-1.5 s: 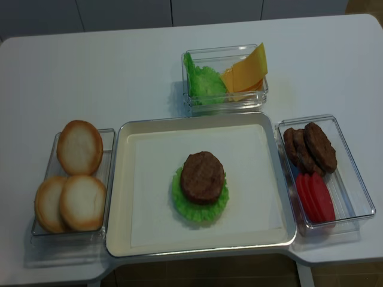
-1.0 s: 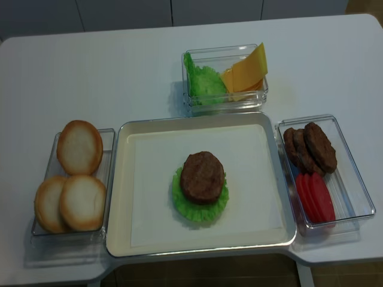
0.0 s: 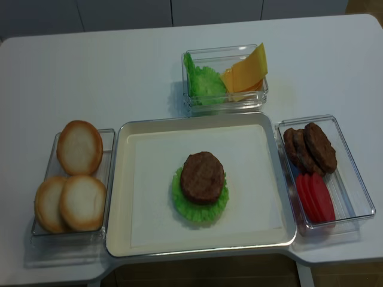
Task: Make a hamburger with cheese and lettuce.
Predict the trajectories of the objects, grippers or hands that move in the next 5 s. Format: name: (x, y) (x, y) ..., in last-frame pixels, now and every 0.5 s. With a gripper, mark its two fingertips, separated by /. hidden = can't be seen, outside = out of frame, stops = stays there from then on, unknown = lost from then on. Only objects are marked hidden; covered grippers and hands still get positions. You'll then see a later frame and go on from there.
yellow cheese slice: (250, 69) (250, 69) (250, 69) (250, 69) (250, 69) (250, 69) (249, 69) (250, 67) (253, 63) (256, 58) (267, 45)
black robot gripper: outside outside outside (323, 67)/(326, 55) (296, 62)/(300, 51) (269, 56)/(273, 47) (258, 56)/(261, 50) (258, 55)/(260, 50) (259, 48)/(261, 44) (261, 42)/(262, 38) (270, 27)/(270, 22)

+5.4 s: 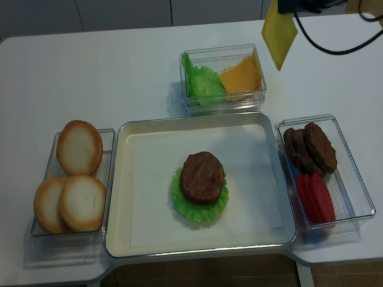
yellow cheese slice: (279, 32) (261, 40) (225, 117) (213, 159) (199, 168) (191, 175) (188, 175) (192, 181) (198, 182) (201, 182) (202, 180)
black robot gripper: (279, 11)/(279, 7) (261, 14)/(261, 8) (222, 95)/(219, 90) (205, 140)/(202, 136) (195, 151)/(192, 147) (188, 161)/(185, 157) (181, 163)/(178, 158) (188, 163)/(185, 159) (196, 160)/(193, 157) (202, 157)/(199, 153) (204, 155)/(201, 152)

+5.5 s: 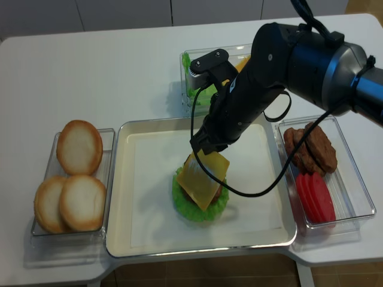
black robot gripper: (206, 154)/(202, 151) (206, 152)/(202, 150) (215, 152)/(202, 154) (226, 144)/(214, 146) (279, 148)/(272, 143) (333, 151)/(329, 140) (361, 153)/(359, 139) outside outside outside outside

